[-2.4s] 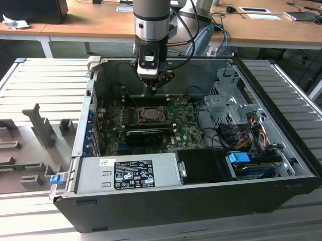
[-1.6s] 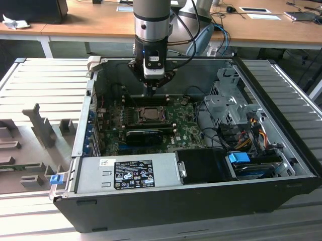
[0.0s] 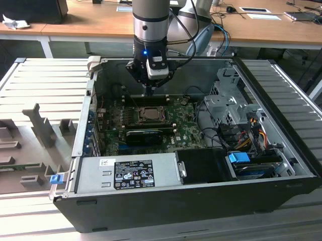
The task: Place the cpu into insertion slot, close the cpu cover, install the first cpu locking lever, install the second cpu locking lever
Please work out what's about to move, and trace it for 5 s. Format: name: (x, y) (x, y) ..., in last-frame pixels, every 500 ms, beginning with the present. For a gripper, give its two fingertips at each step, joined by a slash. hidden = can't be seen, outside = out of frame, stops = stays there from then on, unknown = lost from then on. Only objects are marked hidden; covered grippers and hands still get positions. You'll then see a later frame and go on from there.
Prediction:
gripper: (151, 99)/(151, 99) (151, 100)/(151, 99) (150, 100)/(150, 100) (150, 100)/(150, 100) (150, 100)/(150, 100) (147, 100)/(147, 100) (147, 100)/(146, 100) (145, 101)/(144, 101) (143, 101)/(143, 101) (141, 101)/(141, 101) (135, 102)/(135, 102)

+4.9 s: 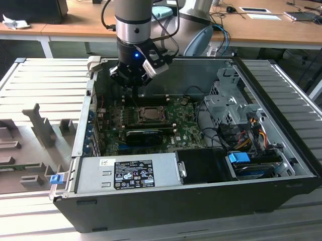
metal cpu locking lever: (132, 99) (132, 99) (132, 99) (132, 99) (133, 99) (134, 99) (135, 99) (136, 98) (140, 100) (145, 101) (148, 102)
gripper: (137, 101)/(137, 102) (134, 102)/(134, 102) (128, 103)/(128, 103) (127, 103)/(126, 103) (125, 103)/(125, 103) (125, 101)/(125, 101) (127, 100)/(126, 100) (132, 100)/(131, 100) (138, 100)/(137, 100) (144, 100)/(144, 100) (147, 100)/(146, 100)

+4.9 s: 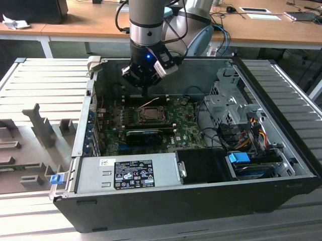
gripper: (146, 100)/(146, 100) (149, 100)/(149, 100) (150, 102)/(150, 102) (151, 103)/(151, 103) (152, 103)/(151, 103) (152, 103)/(152, 103) (152, 103)/(152, 103) (152, 103)/(152, 103) (153, 104)/(153, 104) stops

